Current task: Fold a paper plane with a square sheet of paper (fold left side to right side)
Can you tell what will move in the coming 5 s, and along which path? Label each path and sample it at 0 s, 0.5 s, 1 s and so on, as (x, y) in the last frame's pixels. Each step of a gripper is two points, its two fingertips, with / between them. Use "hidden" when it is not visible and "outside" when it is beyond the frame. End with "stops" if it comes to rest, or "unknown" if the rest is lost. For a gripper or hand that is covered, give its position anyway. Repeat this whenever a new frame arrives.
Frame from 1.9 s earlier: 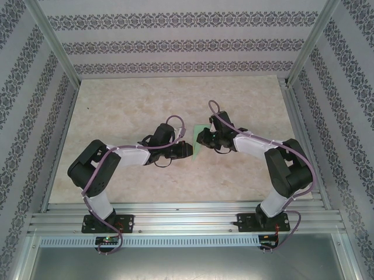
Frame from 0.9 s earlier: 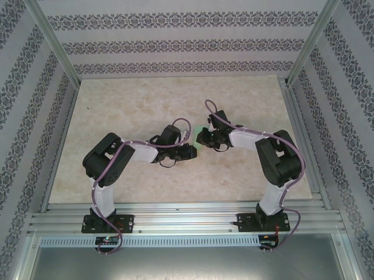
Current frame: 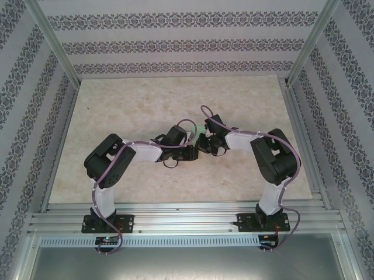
robot's left gripper: (194, 157)/(197, 157) (194, 157)/(197, 157) (194, 157)/(197, 157) (194, 157)/(197, 157) (194, 157)/(197, 157) (194, 157)/(197, 157) (189, 155)/(196, 155) (153, 149)/(161, 145) (155, 149)/(162, 145) (185, 140)/(189, 138) (181, 141)/(186, 139)
robot's right gripper: (197, 148)/(197, 148) (201, 141)/(202, 141) (206, 134)/(206, 135) (198, 139)/(198, 140) (204, 129)/(205, 129) (208, 122)/(209, 123) (215, 114)/(221, 116) (189, 139)/(200, 138) (201, 143)/(205, 143) (206, 147)/(212, 147) (200, 136)/(211, 139)

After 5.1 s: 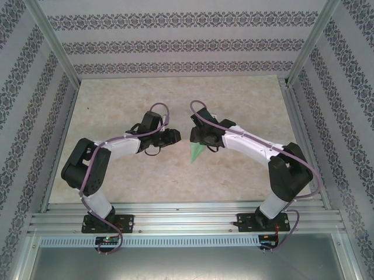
green paper plane: (199, 140) (198, 140) (198, 141) (198, 141) (200, 142) (207, 149) (207, 151) (208, 132) (210, 109) stops
robot's left gripper: (175, 140)/(181, 138) (164, 145)/(171, 142) (164, 145)/(170, 143) (163, 147)/(170, 144) (162, 147)/(169, 145) (148, 143)/(160, 140) (132, 142)/(148, 139) (117, 143)/(138, 138) (115, 146)/(136, 142) stops
robot's right gripper: (195, 137)/(207, 140) (190, 147)/(204, 148) (189, 147)/(202, 147) (194, 149)/(202, 149) (200, 149)/(200, 149) (208, 153)/(208, 153) (207, 158)/(209, 157) (210, 134)/(210, 134) (211, 115)/(211, 115) (211, 118)/(214, 117) (210, 118)/(214, 118)

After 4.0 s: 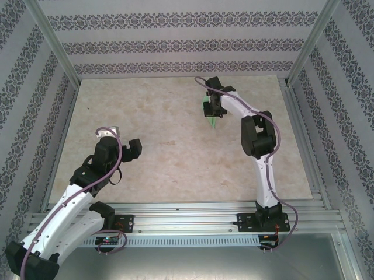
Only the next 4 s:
robot's left gripper: (115, 146)/(136, 142) (114, 147)/(135, 143) (114, 147)/(135, 143) (113, 147)/(134, 142) (99, 140)/(122, 134) (90, 142)/(113, 134) (100, 137)/(122, 134) (110, 131)/(131, 131) (111, 128)/(131, 128)
robot's right gripper: (211, 115)/(211, 115) (210, 118)/(214, 117) (210, 118)/(214, 118) (212, 109)/(220, 108) (237, 121)/(253, 122) (253, 137)/(274, 142) (248, 125)/(269, 128) (251, 121)/(272, 124) (251, 120)/(271, 123)

